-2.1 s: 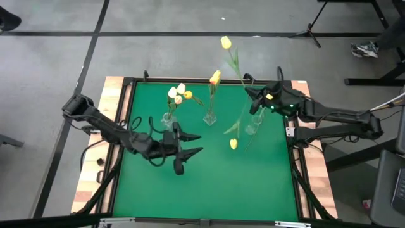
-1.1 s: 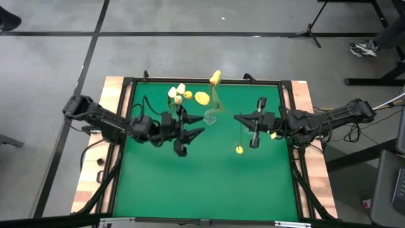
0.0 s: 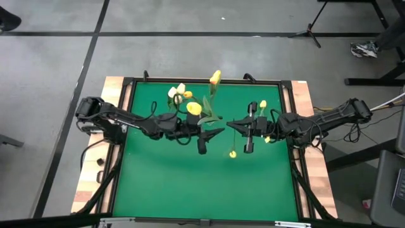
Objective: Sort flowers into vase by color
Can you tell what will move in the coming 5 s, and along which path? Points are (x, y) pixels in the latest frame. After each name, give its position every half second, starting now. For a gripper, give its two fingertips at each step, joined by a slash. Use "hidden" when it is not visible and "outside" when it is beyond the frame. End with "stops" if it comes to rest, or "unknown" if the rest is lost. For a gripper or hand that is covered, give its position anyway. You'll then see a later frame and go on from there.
yellow tulip: (208, 114) (206, 115) (206, 115) (207, 108) (206, 108) (212, 110) (227, 108) (239, 105) (240, 103) (241, 103) (246, 103)
yellow tulip: (233, 142) (234, 142) (235, 142) (234, 158) (229, 154) stops
robot's left gripper: (222, 119)/(224, 129) (223, 116)/(224, 126) (223, 117)/(224, 127) (223, 119)/(224, 121) (222, 115)/(222, 115) (227, 120)/(227, 120) (240, 117)/(240, 117) (248, 109)/(248, 109) (249, 111)/(249, 111) (249, 109)/(249, 109) (253, 109)/(253, 110)
robot's right gripper: (227, 123)/(227, 123) (227, 124)/(227, 124) (226, 124)/(226, 124) (226, 126)/(226, 125) (228, 126)/(229, 119) (260, 105)/(262, 99) (261, 109)/(263, 103) stops

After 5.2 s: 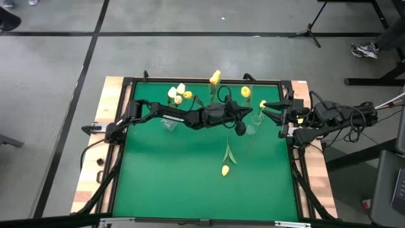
yellow tulip: (248, 103) (244, 104) (246, 105) (249, 110) stops
robot's left gripper: (252, 110)/(252, 110) (247, 106)/(250, 111) (250, 106)/(253, 111) (246, 113)/(249, 119) (241, 128)/(242, 135) (239, 152)/(239, 159) (236, 164)/(237, 172) (234, 171)/(234, 179) stops
robot's right gripper: (261, 111)/(263, 105) (261, 114)/(262, 108) (261, 111)/(263, 106) (264, 105)/(267, 101) (270, 108)/(273, 106) (268, 113)/(273, 112) (263, 112)/(268, 112) (260, 118)/(265, 118) (258, 119)/(262, 120) (258, 117)/(263, 118) (257, 120)/(261, 121)

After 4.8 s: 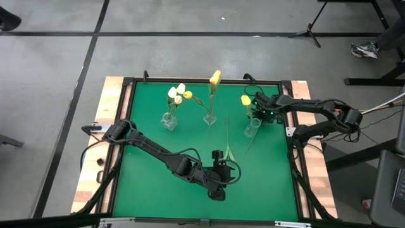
yellow tulip: (259, 120) (261, 119) (259, 117) (271, 94) (278, 82) (279, 85) (279, 88) (274, 91) (268, 97) (264, 107) (270, 108)
robot's left gripper: (233, 169)/(233, 177) (233, 168)/(233, 176) (232, 165)/(232, 172) (229, 154)/(229, 162) (201, 136)/(201, 145) (167, 111)/(168, 119) (164, 107)/(165, 115) (163, 104)/(165, 111) stops
robot's right gripper: (257, 120)/(262, 121) (260, 119)/(260, 119) (259, 112)/(259, 112) (264, 94)/(264, 94) (283, 80)/(283, 80) (284, 85)/(284, 85) (273, 89)/(273, 89) (268, 93)/(268, 93) (264, 100)/(264, 99) (262, 106)/(263, 100) (268, 103)/(271, 95)

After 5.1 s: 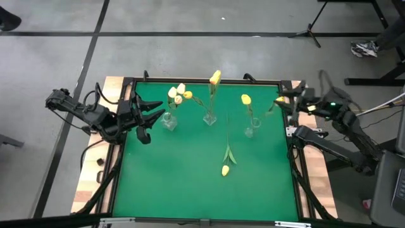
robot's left gripper: (163, 103)/(165, 110) (164, 107)/(165, 114) (164, 115)/(165, 123) (162, 110)/(164, 117) (160, 106)/(163, 113) (159, 105)/(163, 112) (156, 100)/(160, 107) (157, 99)/(161, 104) (167, 108)/(170, 114) (169, 109)/(172, 114) (170, 107)/(174, 112)
robot's right gripper: (272, 101)/(274, 93) (294, 103)/(295, 94) (275, 117)/(272, 110) (335, 112)/(331, 97) (320, 90)/(327, 80) (295, 104)/(293, 93) (299, 124)/(292, 115) (309, 138)/(299, 133) (302, 154)/(296, 149) (282, 149)/(280, 145) (263, 145)/(261, 141)

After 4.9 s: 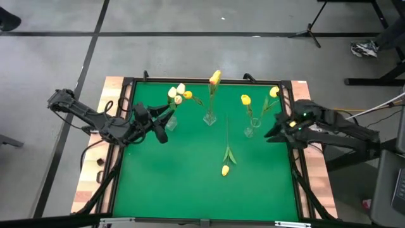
yellow tulip: (228, 153) (228, 153) (228, 153) (228, 153) (228, 153) (228, 153) (227, 153) (227, 153) (228, 150) (238, 148) (277, 116)
robot's left gripper: (170, 106)/(174, 110) (170, 113)/(173, 119) (169, 114)/(173, 120) (168, 112)/(172, 118) (167, 114)/(171, 120) (168, 114)/(172, 120) (168, 114)/(172, 120) (168, 115)/(172, 121) (168, 116)/(172, 122) stops
robot's right gripper: (268, 142)/(266, 138) (260, 168)/(256, 163) (247, 165)/(246, 158) (236, 169)/(232, 158) (232, 161)/(226, 154) (233, 156)/(227, 152) (230, 159)/(223, 155) (228, 159)/(226, 158) (225, 157)/(225, 157) (216, 149)/(216, 148) (262, 114)/(262, 114)

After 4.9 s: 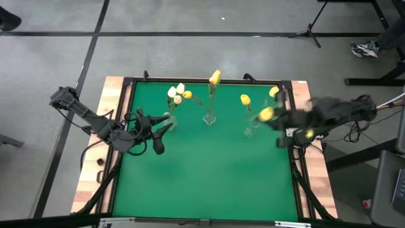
yellow tulip: (274, 120) (287, 98) (286, 101) (286, 104) (286, 106) (286, 104) (287, 103) (282, 104) (274, 106) (269, 109) (266, 114)
robot's right gripper: (251, 121)/(251, 120) (277, 100)/(277, 99) (268, 112)/(268, 112) (267, 115)/(267, 114) (278, 107)/(278, 107) (272, 111)/(272, 110) (282, 102)/(282, 101) (277, 104)/(277, 103) (271, 106)/(271, 105) (269, 110)/(272, 104) (271, 114)/(273, 106)

